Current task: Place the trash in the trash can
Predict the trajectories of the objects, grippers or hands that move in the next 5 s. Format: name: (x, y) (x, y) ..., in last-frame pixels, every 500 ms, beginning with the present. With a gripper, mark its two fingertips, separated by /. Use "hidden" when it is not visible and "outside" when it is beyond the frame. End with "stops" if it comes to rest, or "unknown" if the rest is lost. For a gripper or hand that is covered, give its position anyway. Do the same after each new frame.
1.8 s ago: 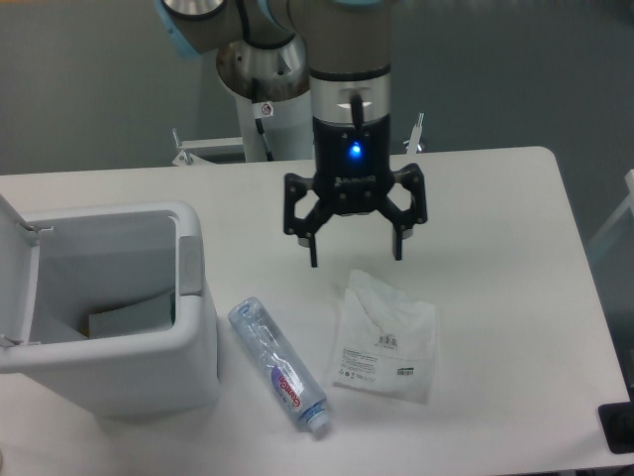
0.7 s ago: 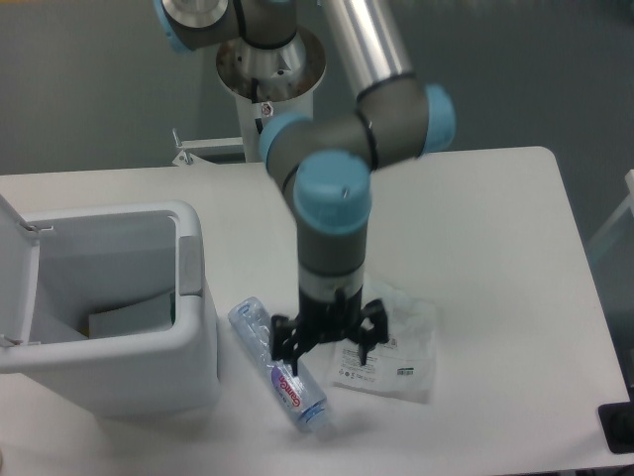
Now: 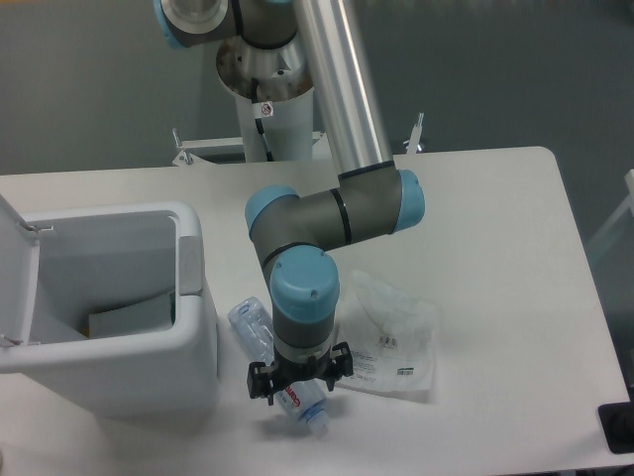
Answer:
clear plastic water bottle: (278, 364) (278, 364) (278, 363) (280, 362) (287, 360) (293, 359) (310, 363) (362, 375) (367, 351) (272, 309) (129, 312)
gripper: (327, 387)/(272, 401) (338, 389)/(284, 405) (336, 393)/(283, 409) (328, 393)/(283, 406) (327, 394)/(284, 406) (324, 395)/(287, 405) (324, 396)/(287, 406) (393, 423)/(347, 439) (456, 381)/(393, 402) (329, 325)/(252, 340) (167, 345)/(89, 352)

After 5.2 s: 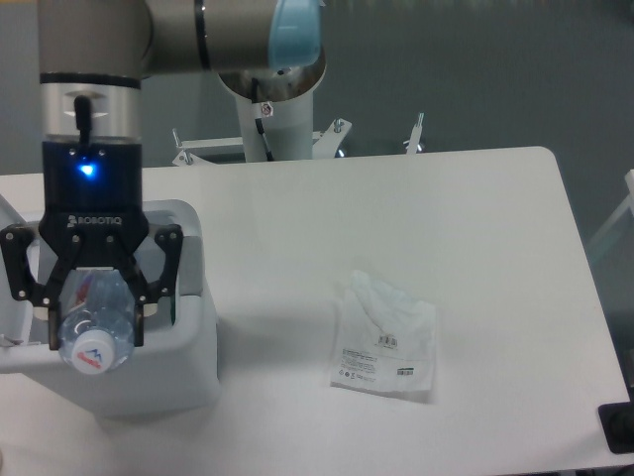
clear plastic water bottle: (98, 313) (98, 302) (94, 297) stops
white plastic packaging bag: (384, 338) (384, 338) (384, 338) (384, 338) (384, 338) (382, 338) (378, 336) (374, 335) (356, 353) (349, 356) (291, 322)
gripper: (119, 342)/(40, 344) (144, 308)/(45, 310) (347, 283)/(268, 303) (450, 338)/(381, 345) (465, 375)/(407, 359) (465, 385)/(411, 365) (440, 390)/(389, 369) (420, 385)/(404, 378) (404, 372)/(404, 372) (413, 356)/(413, 356) (370, 269)/(370, 269)

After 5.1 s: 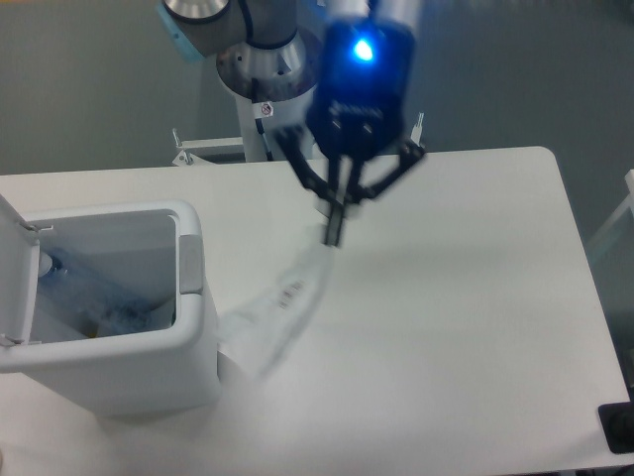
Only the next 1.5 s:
white plastic packaging bag: (277, 312) (132, 247) (86, 255) (87, 284)
gripper: (346, 251)/(346, 251) (165, 189)/(165, 189) (105, 221)/(105, 221) (94, 266)/(88, 260)

